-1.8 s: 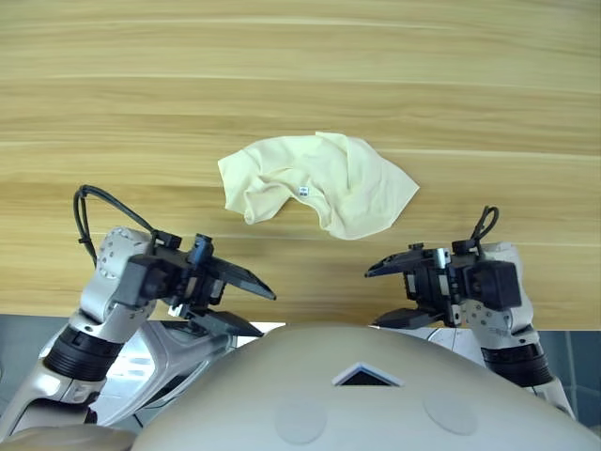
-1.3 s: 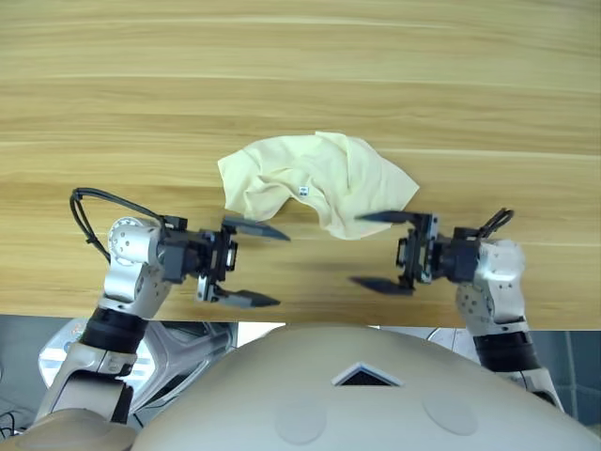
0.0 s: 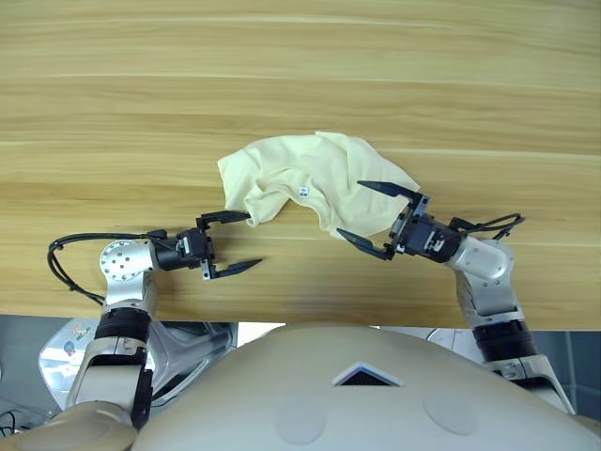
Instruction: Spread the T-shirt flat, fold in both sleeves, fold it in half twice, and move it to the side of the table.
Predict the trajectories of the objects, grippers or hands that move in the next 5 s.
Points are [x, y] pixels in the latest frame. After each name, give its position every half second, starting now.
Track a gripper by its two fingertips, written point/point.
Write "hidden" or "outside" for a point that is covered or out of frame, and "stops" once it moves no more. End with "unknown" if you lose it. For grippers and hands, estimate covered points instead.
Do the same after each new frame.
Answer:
pale yellow T-shirt: [322, 181] [322, 181] [322, 181] [322, 180] [326, 161] [354, 86] [360, 132] hidden hidden [337, 177] [342, 193]
left gripper: [251, 216]/[263, 259] [251, 216]/[264, 248] [254, 218]/[266, 235] [259, 220]/[268, 223] [246, 182]/[251, 186] outside [187, 64]/[173, 85] outside outside [258, 245]/[251, 254] [256, 260]/[248, 280]
right gripper: [357, 181]/[336, 228] [355, 198]/[341, 242] [354, 204]/[346, 244] [353, 208]/[350, 234] [389, 182]/[391, 191] outside [542, 149]/[549, 174] outside outside [401, 234]/[411, 243] [397, 264]/[406, 271]

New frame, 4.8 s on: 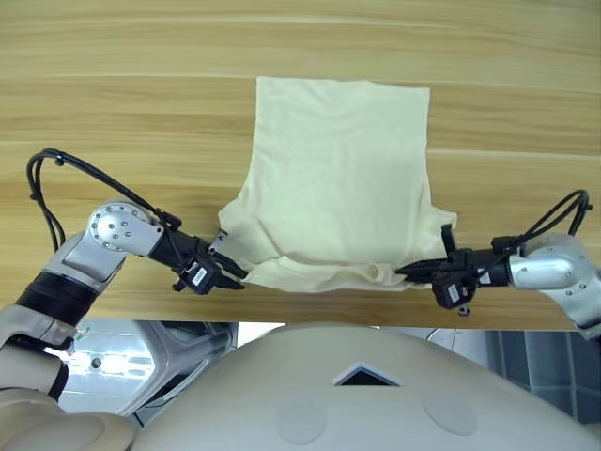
pale yellow T-shirt: [339, 190] [346, 197] [347, 201] [348, 206] [348, 206] [348, 206] [345, 188] [336, 166] [334, 161] stops
left gripper: [249, 275]/[244, 288] [266, 236]/[253, 270] [262, 202]/[246, 270] [260, 161]/[256, 232] [264, 134]/[264, 184] [278, 171]/[277, 189] [283, 194]/[281, 197] [266, 154]/[264, 157] [264, 146]/[262, 150] [269, 148]/[268, 152] [273, 149]/[271, 153]
right gripper: [394, 272]/[404, 279] [402, 252]/[409, 259] [408, 300]/[416, 307] [402, 320]/[424, 349] [412, 190]/[410, 212] [385, 187]/[384, 197] [373, 185]/[375, 190] [362, 182]/[365, 187] [349, 150]/[352, 155] [265, 195]/[268, 199] [269, 207]/[272, 210]

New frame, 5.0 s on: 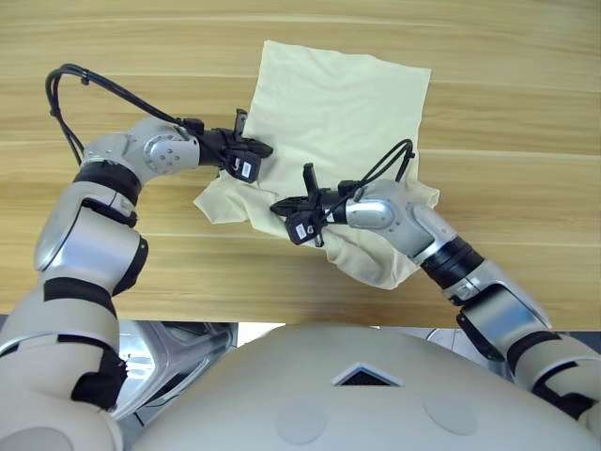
pale yellow T-shirt: [333, 161] [332, 169] [332, 169] [332, 169] [331, 172] [329, 174] [329, 175] [330, 175] [342, 173] [354, 170] [352, 176]
left gripper: [273, 149]/[271, 153] [274, 150]/[272, 154] [274, 150]/[272, 154] [274, 150]/[272, 154] [274, 150]/[272, 154] [270, 158]/[269, 162] [264, 172]/[262, 175] [260, 192]/[259, 195] [269, 204]/[268, 207] [277, 216]/[276, 219] [207, 126]/[214, 163]
right gripper: [269, 207]/[272, 210] [261, 260]/[264, 264] [258, 198]/[261, 202] [266, 194]/[269, 198] [260, 231]/[263, 235] [291, 235]/[293, 239] [349, 210]/[352, 214] [401, 192]/[404, 196] [422, 190]/[424, 194] [443, 188]/[445, 192] [470, 129]/[457, 145]

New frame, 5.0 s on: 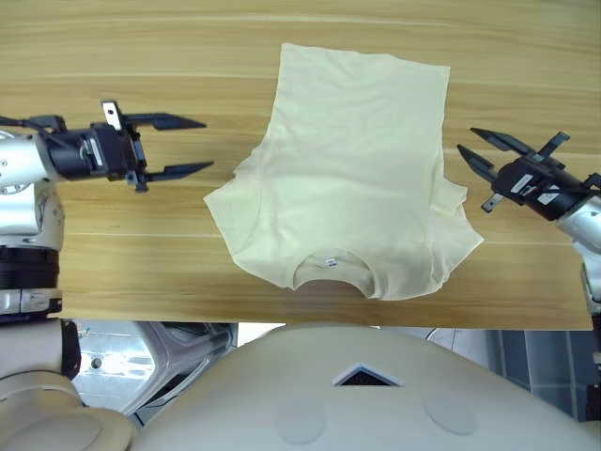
left gripper: [207, 126]/[214, 163] [177, 179]/[179, 214] [198, 174]/[200, 208] [214, 195]/[214, 207] [218, 202]/[217, 206] [226, 199]/[225, 203] [235, 196]/[233, 201] [265, 196]/[262, 202] [290, 196]/[287, 201] [303, 194]/[300, 198] [314, 197]/[311, 202]
right gripper: [470, 129]/[457, 145] [504, 104]/[474, 135] [497, 108]/[469, 139] [489, 113]/[461, 143] [485, 119]/[458, 149] [480, 126]/[455, 155] [475, 133]/[451, 161] [467, 137]/[444, 164] [459, 138]/[436, 166] [453, 140]/[431, 167] [449, 140]/[426, 167]

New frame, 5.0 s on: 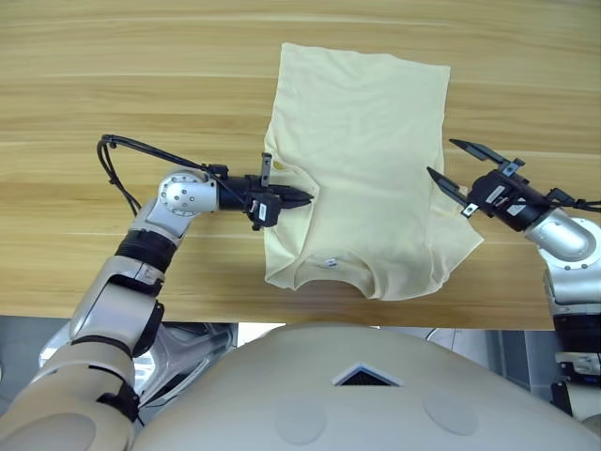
left gripper: [314, 197]/[311, 202] [324, 185]/[322, 207] [312, 151]/[316, 188] [285, 104]/[300, 153] [284, 98]/[300, 148] [286, 100]/[302, 151] [289, 100]/[305, 151] [294, 105]/[309, 155] [301, 109]/[314, 158] stops
right gripper: [449, 140]/[426, 167] [447, 139]/[425, 167] [452, 165]/[435, 193] [463, 209]/[453, 237] [469, 210]/[462, 239] [463, 228]/[467, 238] [471, 207]/[476, 218] [425, 192]/[432, 204] [393, 177]/[398, 188] [390, 175]/[393, 194] [417, 177]/[406, 215]

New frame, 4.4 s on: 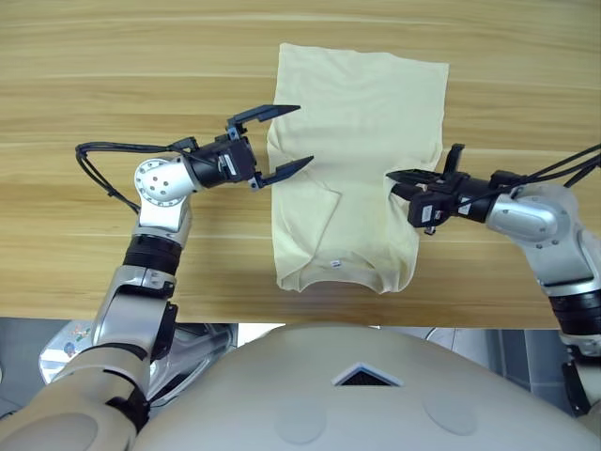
left gripper: [301, 107]/[315, 156] [302, 106]/[315, 154] [302, 104]/[316, 153] [302, 103]/[316, 152] [301, 102]/[316, 151] [301, 103]/[316, 152] [281, 126]/[291, 177] [253, 198]/[248, 246] [280, 239]/[268, 282] [300, 247]/[286, 283] [297, 257]/[285, 273]
right gripper: [385, 175]/[391, 190] [412, 177]/[403, 211] [439, 179]/[416, 232] [432, 188]/[408, 247] [403, 210]/[389, 265] [407, 207]/[393, 263] [445, 202]/[426, 258] [469, 227]/[451, 281] [417, 240]/[408, 291] [396, 259]/[394, 298] [397, 273]/[400, 292]

